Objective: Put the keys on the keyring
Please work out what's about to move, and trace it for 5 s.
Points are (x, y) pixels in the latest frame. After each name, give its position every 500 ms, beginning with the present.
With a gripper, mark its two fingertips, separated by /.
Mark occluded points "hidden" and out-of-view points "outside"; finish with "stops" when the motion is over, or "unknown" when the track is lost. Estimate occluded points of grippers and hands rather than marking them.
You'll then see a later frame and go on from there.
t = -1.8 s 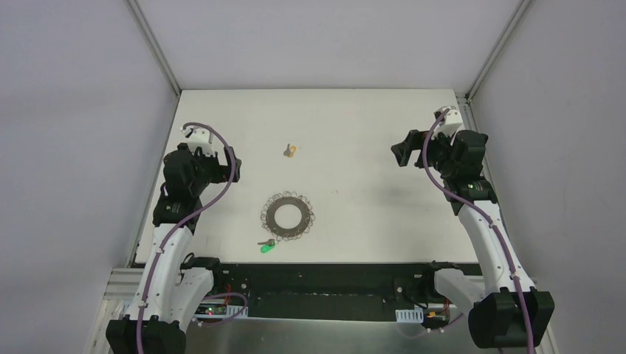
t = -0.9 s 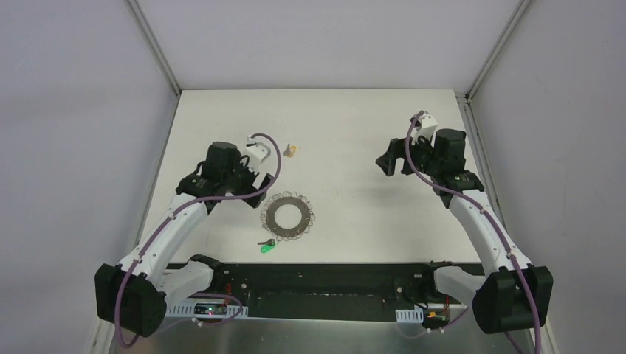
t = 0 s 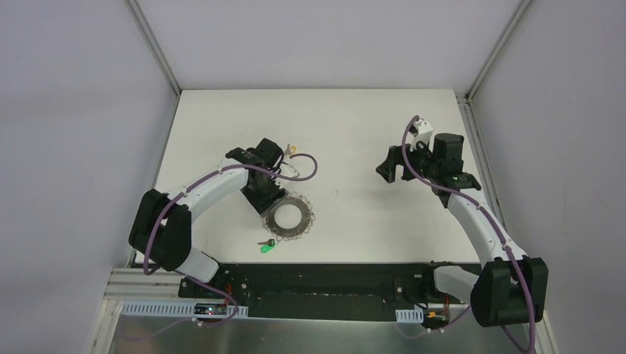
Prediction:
metal disc with keyrings: (288, 216) (288, 216) (289, 216) (292, 214) (299, 211) (302, 201) (319, 189) (334, 187) (336, 190) stops
key with green tag: (267, 245) (267, 245) (267, 245) (269, 244) (283, 239) (299, 229) (328, 213) (347, 207) (341, 213) (334, 220) (337, 221)
robot's left gripper: (255, 203)/(264, 215) (258, 214)/(262, 220) (263, 214)/(265, 218) (266, 214)/(267, 215) (272, 209)/(273, 210) (299, 192)/(299, 192) (325, 167)/(325, 168) (332, 166)/(332, 167) (330, 169)/(331, 169) stops
robot's right gripper: (377, 168)/(400, 161) (377, 170)/(399, 164) (376, 172)/(397, 166) (376, 173)/(397, 166) (374, 174)/(395, 167) (349, 166)/(362, 155) (334, 168)/(336, 162) (332, 171)/(332, 168) (331, 171)/(331, 171) (333, 177)/(333, 177) (334, 176)/(334, 176)

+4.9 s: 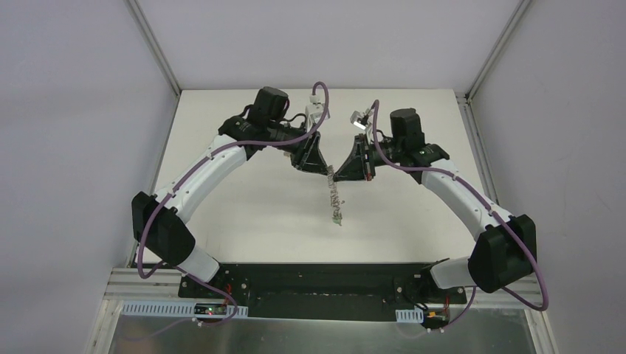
key with green tag: (337, 221) (337, 219) (335, 222) (339, 219) (342, 217) (330, 218) (331, 221) (332, 224) (332, 227) (330, 227) (326, 228)
robot's left gripper: (329, 166)/(330, 171) (332, 175)/(333, 179) (334, 175)/(336, 179) (337, 175)/(338, 176) (339, 175)/(339, 176) (331, 180)/(331, 180) (330, 186)/(331, 187) (332, 184)/(332, 185) (329, 182)/(329, 188) (331, 174)/(333, 186) (338, 177)/(338, 185)

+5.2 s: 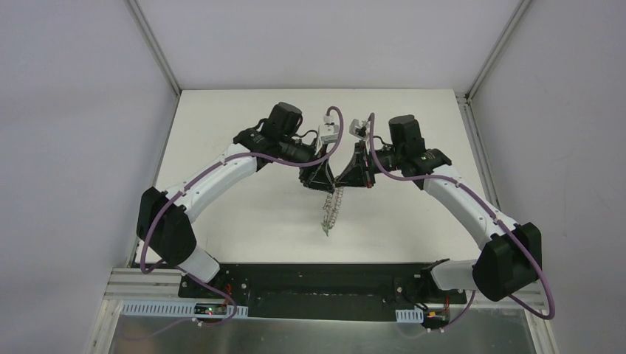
metal disc with keyrings: (334, 202) (339, 183) (342, 180) (343, 181) (339, 184) (337, 191) (332, 195) (331, 193) (333, 185) (328, 188) (321, 190)
key with green tag: (326, 230) (336, 207) (330, 197) (326, 193) (324, 198) (332, 217) (325, 223) (320, 215) (328, 210) (333, 211) (335, 209)
robot's left gripper: (335, 179)/(336, 188) (318, 157)/(324, 169) (320, 154)/(330, 166) (324, 152)/(335, 161) (334, 162)/(339, 170) (334, 172)/(334, 179) (336, 176)/(336, 181) (337, 177)/(337, 179) (336, 174)/(336, 175) (323, 174)/(323, 175) (316, 172)/(317, 173)
robot's right gripper: (335, 183)/(335, 183) (341, 170)/(341, 170) (343, 166)/(343, 166) (346, 163)/(346, 163) (339, 171)/(339, 171) (338, 176)/(338, 176) (337, 177)/(337, 177) (337, 178)/(337, 178) (341, 174)/(345, 168) (351, 165)/(357, 158) (350, 169)/(356, 162)

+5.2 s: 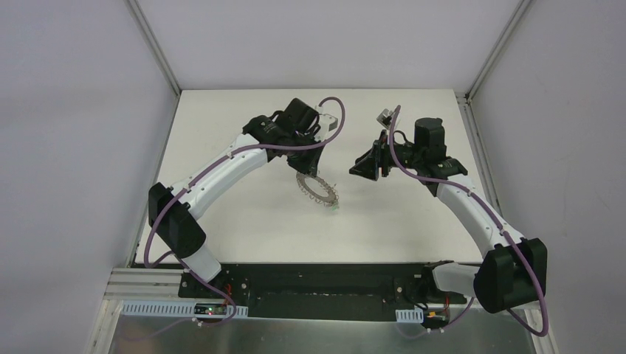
metal disc with keyrings: (317, 189) (317, 189) (317, 192) (323, 199) (326, 215) (319, 235) (311, 245) (312, 250) (324, 228) (331, 215) (330, 212)
key with green tag: (335, 204) (337, 200) (335, 204) (333, 220) (322, 242) (298, 255) (287, 263) (295, 273) (311, 252) (323, 242) (331, 240)
robot's left gripper: (315, 174)/(316, 175) (314, 177)/(315, 177) (317, 178)/(318, 178) (326, 183)/(327, 184) (329, 200)/(329, 201) (321, 220)/(320, 221) (312, 232)/(312, 233) (310, 235)/(309, 236) (323, 219)/(322, 220) (330, 199)/(331, 200) (331, 196)/(331, 197)
robot's right gripper: (350, 170)/(355, 162) (349, 170)/(355, 163) (349, 172)/(353, 165) (348, 176)/(351, 169) (349, 180)/(350, 173) (349, 180)/(350, 173) (349, 182)/(350, 175) (349, 182)/(350, 175) (349, 182)/(350, 175) (348, 185)/(349, 178) (344, 187)/(344, 181)

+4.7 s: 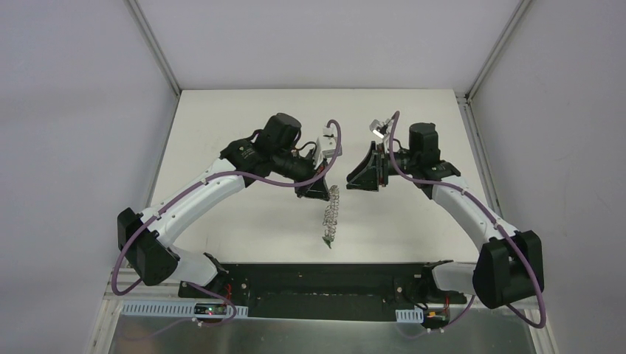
key with green tag: (328, 242) (334, 238) (338, 236) (333, 236) (329, 237) (325, 237) (325, 228) (317, 237) (329, 232) (329, 224) (329, 225)
robot's right gripper: (346, 185)/(346, 179) (341, 187)/(340, 182) (333, 192)/(332, 188) (331, 194)/(330, 191) (330, 193)/(330, 193) (330, 192)/(330, 192) (331, 189)/(331, 189) (336, 189)/(336, 189) stops

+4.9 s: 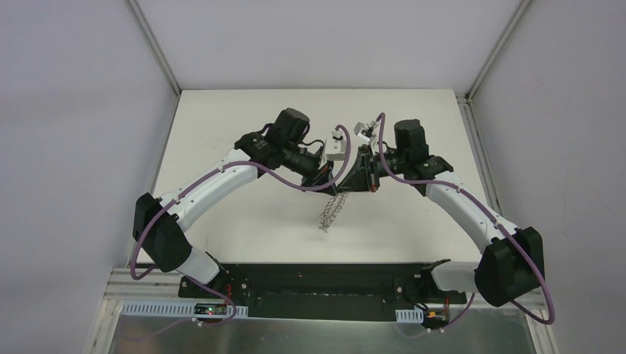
metal disc with keyrings: (335, 204) (340, 197) (344, 198) (345, 194) (343, 196) (340, 205) (341, 205) stops
key with green tag: (324, 227) (344, 220) (357, 225) (351, 222) (346, 225) (347, 230) (349, 231) (343, 229) (352, 227) (351, 227) (351, 222)
robot's left gripper: (339, 192)/(339, 193) (341, 180)/(341, 180) (345, 171)/(346, 172) (345, 172)/(345, 173) (339, 173)/(339, 178) (337, 182)/(337, 189) (339, 183)/(338, 190) (340, 183)/(339, 189) (341, 183)/(341, 185) stops
robot's right gripper: (337, 189)/(337, 189) (341, 181)/(341, 176) (344, 173)/(344, 171) (345, 172)/(345, 172) (343, 182)/(343, 182) stops

